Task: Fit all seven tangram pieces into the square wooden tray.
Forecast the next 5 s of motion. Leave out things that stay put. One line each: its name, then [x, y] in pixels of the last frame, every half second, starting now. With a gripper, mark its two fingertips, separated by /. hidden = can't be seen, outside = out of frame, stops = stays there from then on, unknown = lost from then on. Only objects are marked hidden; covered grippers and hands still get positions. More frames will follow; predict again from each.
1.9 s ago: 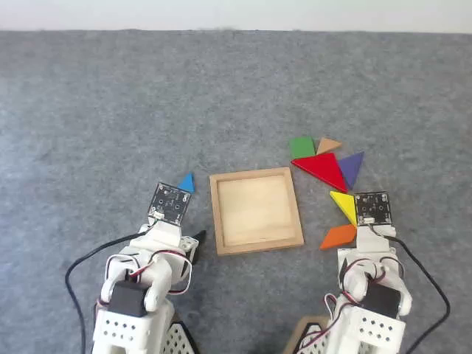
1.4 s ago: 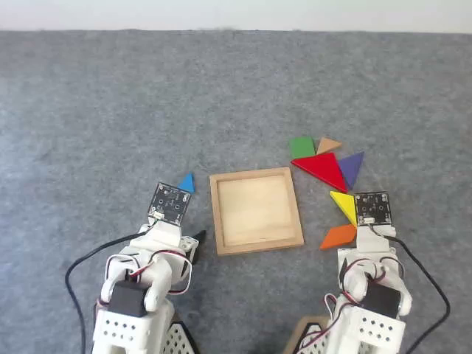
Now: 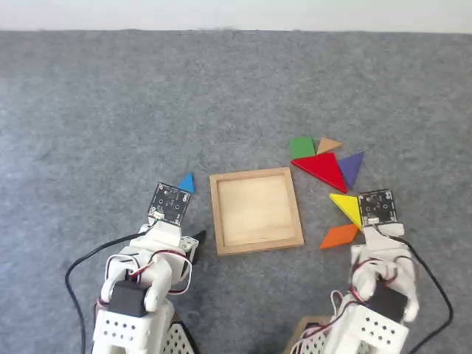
yellow triangle: [361, 212] [361, 212] [361, 212] [361, 212] hidden [361, 212] [363, 210] [364, 209] [364, 209] [356, 198] [309, 184]
right gripper: [367, 236]/[373, 235] [371, 228]/[377, 226] [353, 199]/[358, 195] [350, 209]/[358, 198] [339, 204]/[355, 188] [358, 210]/[378, 199] [357, 210]/[376, 200] [356, 209]/[373, 200] [358, 206]/[369, 201] [351, 186]/[358, 184] [305, 176]/[313, 173]

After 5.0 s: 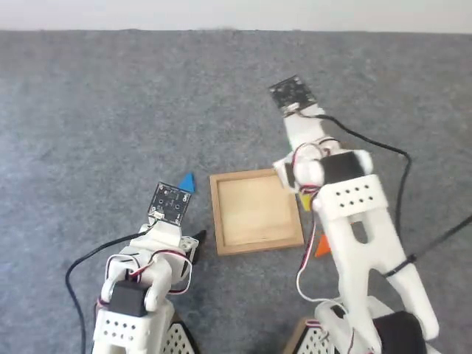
yellow triangle: [309, 184] [276, 187] [270, 193] [265, 199] [263, 200] [262, 200] [261, 200] [249, 206] [236, 210] [230, 211] hidden
right gripper: [305, 176]/[313, 173] [274, 183]/[280, 180] [267, 191]/[273, 187] [262, 195]/[271, 191] [267, 193]/[280, 187] [293, 182]/[306, 177] [293, 194]/[305, 189] [272, 211]/[281, 206] [259, 218]/[265, 213] [248, 220]/[253, 215] [241, 222]/[246, 217]

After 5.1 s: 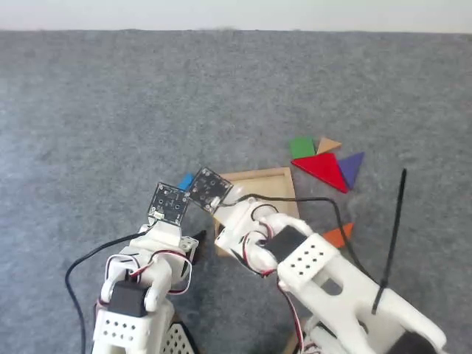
yellow triangle: hidden hidden hidden hidden [234, 209] [234, 209] [235, 208] [238, 203] [241, 198] stops
right gripper: [240, 223]/[246, 218] [226, 217]/[231, 212] [233, 212]/[238, 207] [240, 207]/[246, 203] [251, 203]/[257, 199] [253, 208]/[259, 204] [243, 217]/[248, 212] [245, 212]/[250, 208] [246, 207]/[252, 203] [251, 203]/[257, 199] [264, 194]/[270, 190]

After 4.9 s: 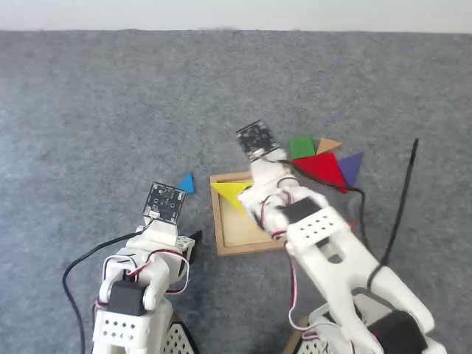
yellow triangle: [243, 197] [243, 192] [254, 190] [254, 190] [254, 190] [240, 195] [226, 200] stops
square wooden tray: [256, 211] [256, 210] [256, 208] [256, 208] [256, 208] [244, 212] [232, 217] stops
right gripper: [268, 193]/[274, 190] [250, 195]/[256, 191] [255, 198]/[261, 195] [288, 193]/[294, 190] [282, 209]/[288, 206] [290, 212]/[296, 208] [297, 215]/[303, 211] [293, 204]/[299, 201] [275, 206]/[281, 202] [296, 205]/[302, 202] [267, 204]/[273, 200]

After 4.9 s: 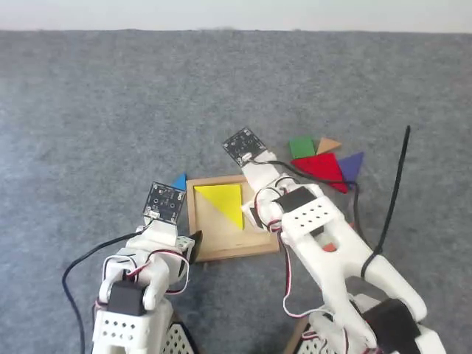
yellow triangle: [226, 200] [226, 200] [265, 197] [267, 197] [267, 198] [253, 206] [249, 208] [249, 208] [237, 222] stops
square wooden tray: [232, 217] [232, 217] [274, 212] [276, 212] [277, 212] [265, 217] [262, 218] stops
right gripper: [266, 202]/[272, 198] [269, 211]/[275, 207] [316, 204]/[322, 203] [305, 196]/[310, 194] [294, 201]/[299, 198] [276, 215]/[282, 210] [275, 218]/[281, 214] [274, 221]/[280, 216] [257, 224]/[263, 219] [275, 201]/[282, 195] [293, 177]/[301, 172]

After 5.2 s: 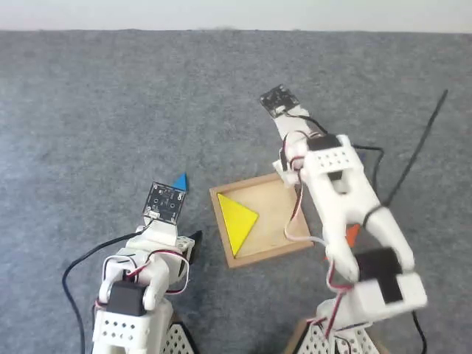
red triangle: hidden [324, 168] [324, 168] [325, 168] [326, 169] [327, 170] [325, 170] [323, 170] hidden hidden [319, 158]
green square: hidden hidden [301, 144] [300, 138] [301, 127] [302, 119] [301, 119] [300, 119] [299, 119] hidden [298, 119]
purple triangle: [352, 167] hidden hidden hidden hidden [369, 165] hidden hidden [372, 166] [372, 166] hidden
right gripper: [300, 167]/[308, 162] [314, 179]/[328, 164] [321, 178]/[336, 160] [323, 170]/[337, 154] [327, 157]/[340, 147] [328, 150]/[342, 146] [323, 164]/[340, 159] [319, 168]/[335, 161] [310, 177]/[324, 168] [311, 172]/[325, 162] [319, 168]/[331, 158]

